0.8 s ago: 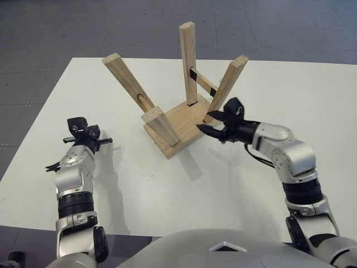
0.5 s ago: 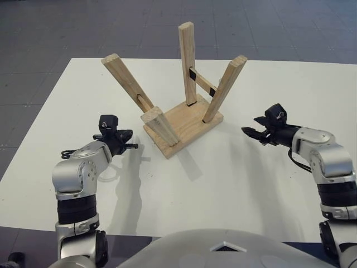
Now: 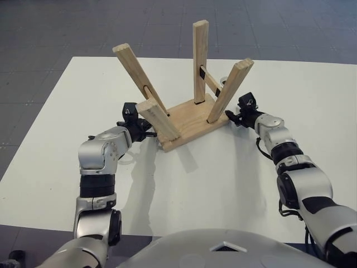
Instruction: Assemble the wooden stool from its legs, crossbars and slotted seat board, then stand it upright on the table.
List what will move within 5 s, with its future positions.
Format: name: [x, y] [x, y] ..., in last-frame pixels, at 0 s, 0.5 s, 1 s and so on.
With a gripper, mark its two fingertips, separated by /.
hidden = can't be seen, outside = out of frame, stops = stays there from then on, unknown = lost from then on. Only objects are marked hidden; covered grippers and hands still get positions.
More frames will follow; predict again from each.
wooden stool: [187, 102] [198, 106] [199, 107] [199, 107] [201, 117] [210, 128] [220, 129] [215, 126] [211, 122] [211, 122] [208, 121]
left gripper: [152, 118]/[155, 121] [162, 114]/[165, 117] [138, 108]/[141, 115] [139, 99]/[143, 114] [146, 104]/[151, 120] [155, 102]/[159, 111] [165, 96]/[168, 101] [160, 122]/[162, 133] [155, 148]/[156, 165] [173, 150]/[173, 166] [167, 146]/[168, 155]
right gripper: [235, 105]/[225, 111] [244, 118]/[235, 128] [265, 108]/[256, 123] [261, 100]/[252, 122] [256, 108]/[249, 126] [259, 106]/[255, 112] [261, 99]/[258, 96] [262, 124]/[260, 128] [264, 149]/[261, 160] [254, 139]/[247, 154] [254, 143]/[247, 154]

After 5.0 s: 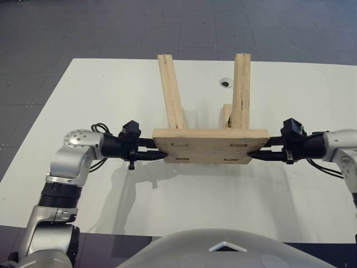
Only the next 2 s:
wooden stool: [208, 121] [205, 55] [234, 41] stops
left gripper: [167, 146]/[168, 155] [142, 48]/[144, 43] outside outside [129, 7]/[134, 4]
right gripper: [254, 143]/[247, 154] [266, 52]/[264, 45] [279, 21]/[282, 12] [297, 21]/[297, 13] outside

